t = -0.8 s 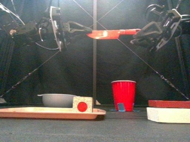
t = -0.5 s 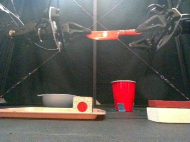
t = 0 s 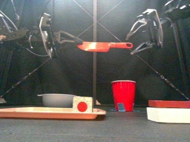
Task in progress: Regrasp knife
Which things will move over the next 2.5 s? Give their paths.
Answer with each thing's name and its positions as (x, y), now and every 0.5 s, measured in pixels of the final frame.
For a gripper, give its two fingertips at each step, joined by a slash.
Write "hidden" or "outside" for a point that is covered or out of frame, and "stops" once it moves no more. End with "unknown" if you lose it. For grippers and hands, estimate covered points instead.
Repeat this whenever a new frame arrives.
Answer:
right gripper: (126, 39)/(131, 54) (127, 37)/(132, 50) (128, 38)/(129, 51) (129, 43)/(125, 54) (128, 47)/(123, 54) (125, 49)/(122, 51)

